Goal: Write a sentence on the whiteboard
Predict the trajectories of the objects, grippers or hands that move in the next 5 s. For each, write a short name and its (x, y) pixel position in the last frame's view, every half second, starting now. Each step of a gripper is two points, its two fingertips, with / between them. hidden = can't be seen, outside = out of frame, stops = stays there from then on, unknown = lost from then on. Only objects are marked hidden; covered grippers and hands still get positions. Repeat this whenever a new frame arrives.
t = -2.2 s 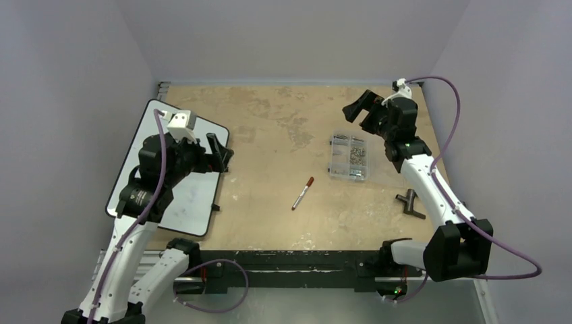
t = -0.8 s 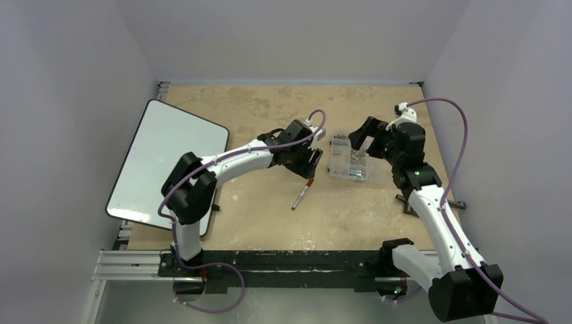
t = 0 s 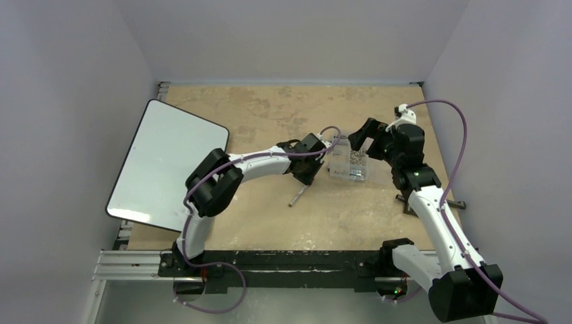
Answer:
white marker pen: (299, 192) (295, 185) (285, 147) (293, 142) (290, 143) (288, 142) (286, 141) stops
red marker cap: hidden hidden (282, 130) (281, 129) (274, 133) (271, 136) stops
robot's left gripper: (308, 182)/(310, 183) (304, 176)/(305, 177) (283, 131)/(284, 131) (280, 129)/(281, 127) (275, 135)/(275, 133) (275, 138)/(275, 136) (272, 139)/(273, 138) (271, 138)/(271, 137) (269, 139)/(269, 137) (267, 139)/(267, 137) (254, 140)/(266, 125)
robot's right gripper: (349, 136)/(373, 142) (348, 137)/(371, 142) (330, 140)/(349, 139) (298, 150)/(316, 145) (288, 151)/(306, 141) (284, 144)/(295, 135) (281, 143)/(290, 136) (277, 141)/(284, 134) (275, 140)/(277, 138) stops

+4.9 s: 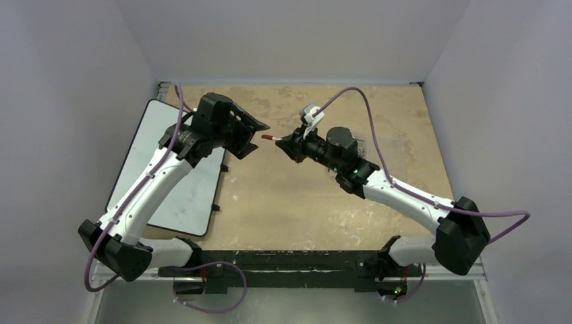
white marker pen: (282, 140) (283, 137) (277, 130) (282, 144) (280, 170) (284, 173) (282, 168) (280, 166) (278, 164) (286, 144) (299, 137)
red marker cap: (267, 137) (268, 134) (260, 129) (266, 145) (265, 173) (269, 177) (266, 173) (264, 172) (262, 168) (270, 145) (283, 135)
robot's left gripper: (256, 145)/(267, 127) (245, 126)/(261, 128) (264, 141)/(275, 155) (251, 134)/(269, 163) (255, 144)/(266, 178) (260, 144)/(270, 178) (263, 142)/(273, 175) (262, 144)/(271, 177) (258, 149)/(268, 182) (255, 135)/(266, 172) (171, 101)/(193, 97)
robot's right gripper: (277, 141)/(278, 140) (280, 138)/(281, 137) (270, 132)/(271, 131) (281, 144)/(282, 143) (280, 173)/(280, 172) (282, 176)/(282, 175) (278, 172)/(279, 170) (277, 170)/(278, 169) (277, 167)/(278, 166) (285, 145)/(286, 144) (300, 135)/(301, 134)

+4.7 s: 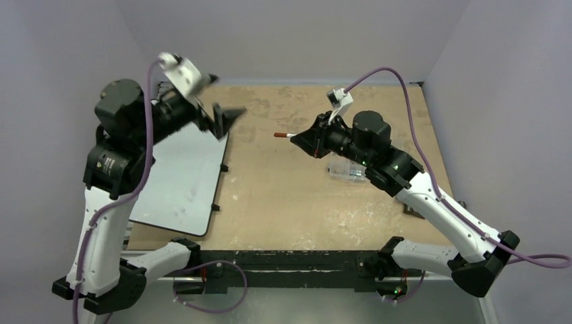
white marker pen: (296, 136) (301, 138) (288, 147) (281, 155) (286, 152) (294, 145) (301, 139) (314, 138) (327, 138) (340, 138) (341, 138)
red marker cap: (281, 135) (286, 135) (273, 148) (266, 159) (266, 158) (267, 155) (268, 151) hidden hidden hidden hidden
robot's left gripper: (217, 78)/(244, 107) (198, 123)/(199, 122) (232, 132)/(251, 149) (257, 143)/(260, 160) (266, 151)/(267, 163) (268, 158)/(269, 160) (271, 151)/(271, 154) (271, 154)/(272, 156) (285, 171)/(287, 172) (290, 172)/(294, 173) (279, 167)/(299, 170)
robot's right gripper: (293, 137)/(294, 137) (300, 139)/(301, 138) (285, 148)/(286, 147) (280, 159)/(281, 158) (276, 159)/(277, 158) (278, 156)/(279, 154) (302, 142)/(302, 141) (318, 139)/(319, 138) (333, 137)/(335, 136) (337, 138)/(339, 138) (338, 138)/(340, 137)

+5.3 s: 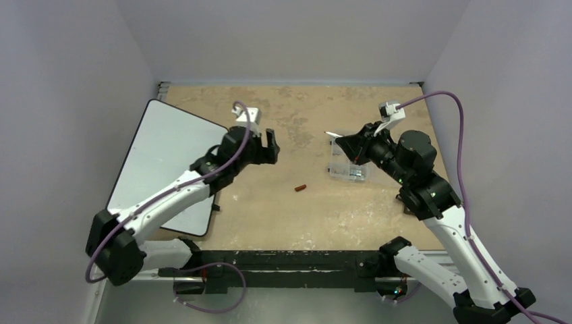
black-framed whiteboard: (173, 168) (173, 168) (173, 168) (173, 168) (173, 168) (176, 168) (187, 167) (210, 167) (230, 169) (247, 172) (261, 176)
white marker pen: (341, 138) (338, 142) (330, 147) (326, 148) (325, 150) (326, 151) (326, 151) (328, 151) (329, 151) stops
robot's left gripper: (255, 145)/(278, 148) (162, 136)/(193, 125) (114, 144)/(142, 125) (117, 156)/(141, 135) (121, 161)/(141, 139) (126, 160)/(143, 140) (138, 157)/(154, 138) (166, 147)/(184, 131) (188, 142)/(207, 128) (210, 141)/(230, 130) (229, 140)/(250, 131)
robot's right gripper: (338, 138)/(340, 137) (334, 143)/(335, 142) (327, 148)/(328, 147) (323, 150)/(325, 150) (323, 151)/(325, 150) (323, 152)/(325, 151) (323, 152)/(325, 151) (326, 153)/(327, 152) (327, 152)/(328, 151) stops

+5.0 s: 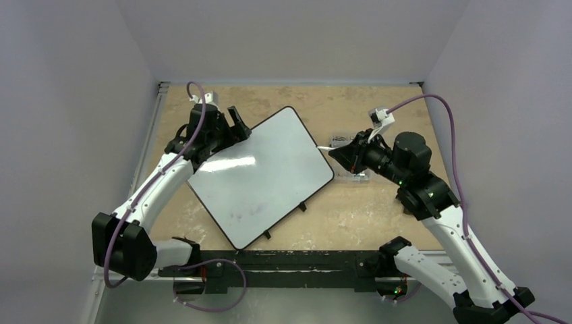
white marker pen: (333, 149) (332, 149) (329, 148) (328, 147) (327, 146) (325, 145) (322, 145) (300, 157) (277, 168) (253, 179) (231, 184)
robot's left gripper: (229, 140)/(250, 131) (220, 135)/(245, 132) (216, 138)/(238, 140) (227, 147)/(242, 148) (235, 144)/(243, 144) (237, 142)/(242, 141) (239, 143)/(242, 142) (241, 143)/(242, 143) (246, 146)/(247, 146) stops
robot's right gripper: (331, 150)/(332, 150) (330, 151)/(331, 150) (326, 149)/(328, 149) (325, 148)/(326, 148) (325, 148)/(326, 147) (323, 146)/(324, 146) (320, 146)/(321, 145) (316, 145)/(318, 145) (289, 164)/(290, 163) (251, 181)/(252, 180) (227, 186)/(228, 184)

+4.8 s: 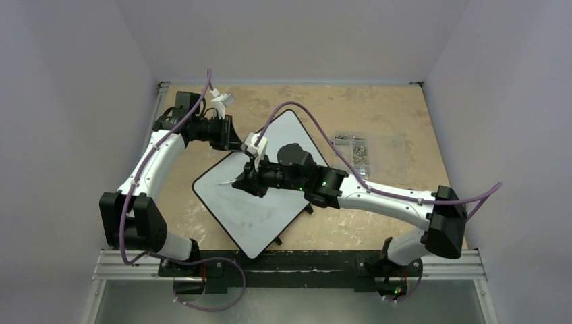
white marker pen: (235, 182) (228, 187) (227, 186) (228, 187) (227, 187) (225, 188) (225, 188) (224, 187) (224, 187) (224, 187) (236, 184)
robot's right gripper: (233, 183)/(234, 181) (225, 187)/(226, 185) (225, 186)/(226, 184) (226, 188)/(227, 186) (226, 188)/(227, 186) (224, 188)/(225, 186) (234, 199)/(235, 198) (230, 197)/(231, 195) (221, 187)/(222, 185) (223, 186)/(224, 184) (233, 184)/(235, 183)

